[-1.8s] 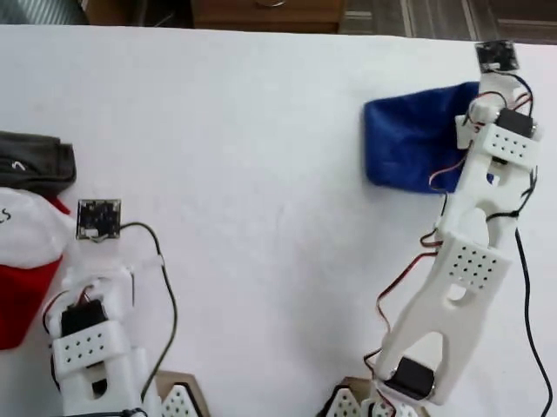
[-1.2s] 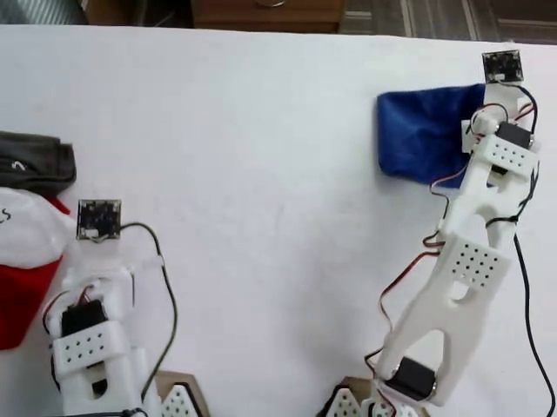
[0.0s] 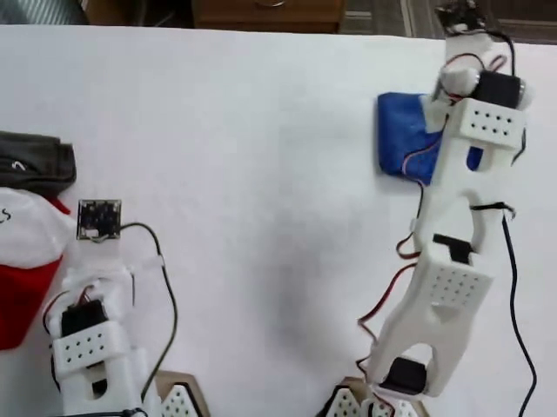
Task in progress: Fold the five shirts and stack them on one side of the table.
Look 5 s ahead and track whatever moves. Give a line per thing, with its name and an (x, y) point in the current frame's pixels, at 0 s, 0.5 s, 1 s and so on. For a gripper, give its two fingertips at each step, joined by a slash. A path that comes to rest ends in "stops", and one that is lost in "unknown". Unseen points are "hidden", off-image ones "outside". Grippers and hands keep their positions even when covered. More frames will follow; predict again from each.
dark olive printed shirt: (33, 162) (33, 162) (33, 162) (33, 162) (33, 162) (33, 162) (33, 162) (33, 162) (35, 162) (36, 164) (103, 147)
right gripper: (438, 123)/(466, 124) (401, 188)/(427, 185) (365, 252)/(388, 246) (349, 281)/(362, 275) (339, 279)/(350, 274) (335, 278)/(346, 273) (335, 278)/(346, 273) (335, 278)/(346, 273) (335, 278)/(346, 273) (334, 277)/(346, 271) (343, 268)/(356, 265)

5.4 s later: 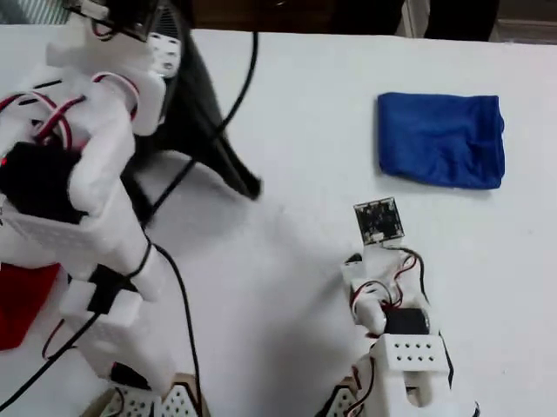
dark olive printed shirt: (170, 130) (211, 146) (213, 170) (204, 180) (198, 181) (201, 179) (206, 175) (211, 172) stops
left gripper: (157, 12)/(168, 12) (211, 19)/(222, 22) (151, 115)/(159, 117) (105, 151)/(109, 156) (77, 152)/(94, 157) (67, 155)/(92, 158) (64, 157)/(88, 160) (62, 159)/(85, 163) outside outside outside
right gripper: (352, 261)/(366, 258) (352, 261)/(366, 258) (352, 261)/(366, 258) (333, 257)/(352, 251) (298, 231)/(322, 221) (286, 191)/(310, 180) (289, 151)/(314, 142) (293, 111)/(319, 104) (273, 124)/(295, 118) (237, 172)/(253, 166) (201, 221)/(212, 215)

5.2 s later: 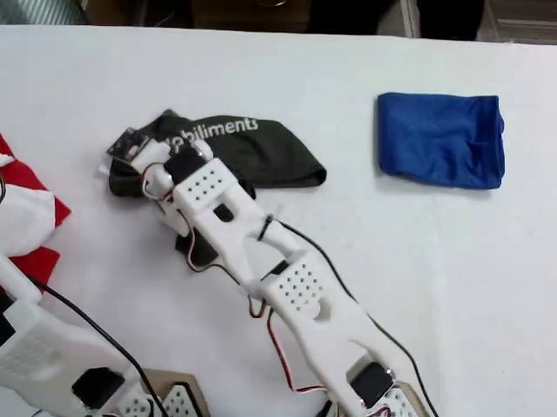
dark olive printed shirt: (211, 171) (213, 167) (222, 160) (242, 177) (269, 210) (268, 215) (268, 215) (268, 215) (271, 212) (253, 202) (226, 198)
left gripper: outside outside outside (27, 187)/(50, 190) (111, 193)/(138, 209) (182, 227)/(196, 252) (193, 253)/(208, 277) (199, 262)/(210, 275) (180, 220)/(186, 226) (126, 166)/(130, 172) (82, 151)/(86, 157)
right gripper: (187, 240)/(195, 235) (219, 191)/(226, 186) (244, 155)/(251, 150) (285, 170)/(294, 164) (356, 210)/(366, 204) (380, 215)/(393, 211) (384, 220)/(404, 217) (387, 224)/(411, 221) (379, 242)/(401, 239) (341, 269)/(362, 261) (317, 268)/(340, 258)

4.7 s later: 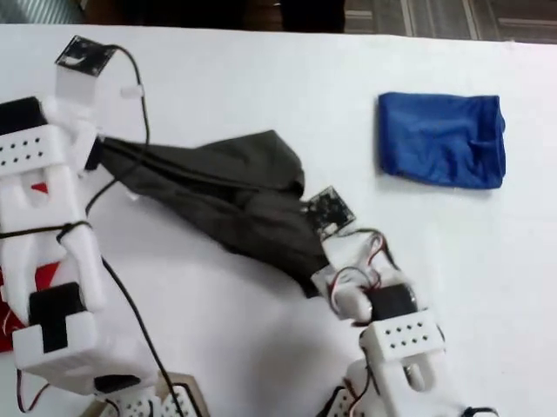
dark olive printed shirt: (239, 197) (218, 198) (203, 207) (205, 208) (205, 208) (205, 208) (211, 205) (219, 204) (221, 200) (227, 186) (236, 171)
left gripper: (98, 148)/(102, 154) (71, 154)/(75, 160) (56, 170)/(59, 176) (60, 175)/(64, 182) (60, 175)/(64, 182) (60, 175)/(64, 182) (64, 175)/(67, 181) (70, 173)/(74, 180) (72, 169)/(76, 175) (72, 160)/(77, 165) (69, 149)/(75, 153)
right gripper: (320, 279)/(341, 268) (315, 261)/(339, 251) (285, 237)/(311, 225) (268, 237)/(289, 224) (272, 239)/(287, 229) (275, 241)/(285, 234) (288, 227)/(296, 222) (294, 223)/(305, 216) (290, 222)/(304, 213) (307, 185)/(320, 177) (333, 144)/(346, 137)

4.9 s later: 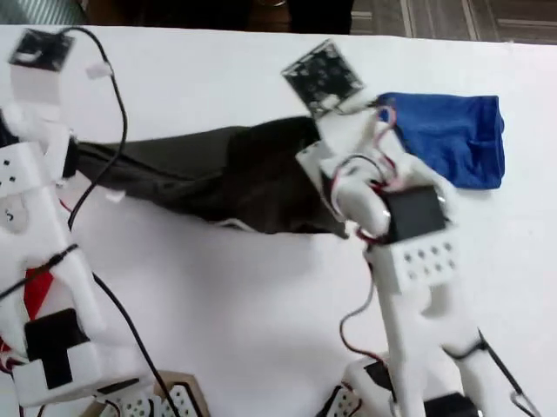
dark olive printed shirt: (231, 175) (259, 155) (283, 143) (286, 160) (290, 177) (294, 198) (299, 221) (300, 256) (297, 213) (267, 172) (247, 150)
left gripper: (72, 152)/(77, 157) (57, 135)/(65, 137) (35, 100)/(44, 102) (20, 107)/(30, 110) (6, 114)/(15, 118) (0, 130)/(9, 134) (0, 152)/(9, 154) (13, 190)/(25, 191) (17, 167)/(29, 169) (30, 123)/(41, 126) (63, 75)/(71, 78)
right gripper: (320, 155)/(332, 148) (385, 100)/(399, 95) (432, 87)/(446, 84) (474, 87)/(488, 85) (516, 87)/(531, 86) (534, 106)/(550, 105) (537, 137)/(554, 137) (540, 222)/(555, 222) (518, 78)/(535, 77) (452, 19)/(469, 17) (402, 4)/(417, 1)

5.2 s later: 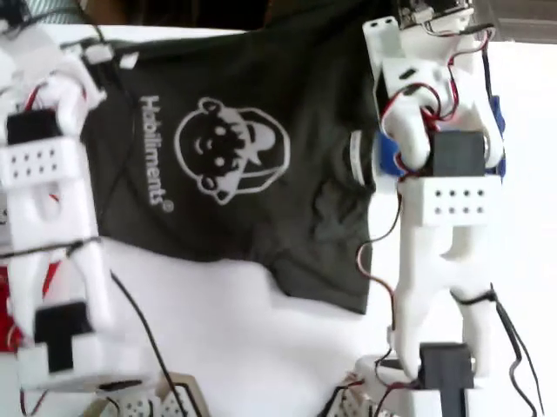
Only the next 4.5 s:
dark olive printed shirt: (244, 146) (248, 144) (248, 162) (248, 182) (248, 194) (249, 200) (250, 205) (250, 207) stops
left gripper: (80, 56)/(88, 59) (110, 25)/(117, 29) (115, 60)/(123, 64) (120, 96)/(127, 101) (111, 123)/(118, 128) (114, 137)/(120, 143) (120, 149)/(126, 155) (122, 166)/(128, 171) (124, 182)/(130, 187) (125, 195)/(131, 200)
right gripper: (389, 4)/(403, 1) (381, 9)/(394, 5) (364, 59)/(375, 55) (347, 113)/(355, 110) (349, 138)/(357, 136) (351, 168)/(359, 165) (352, 200)/(361, 196) (352, 228)/(361, 225) (352, 256)/(361, 253) (352, 279)/(360, 275)

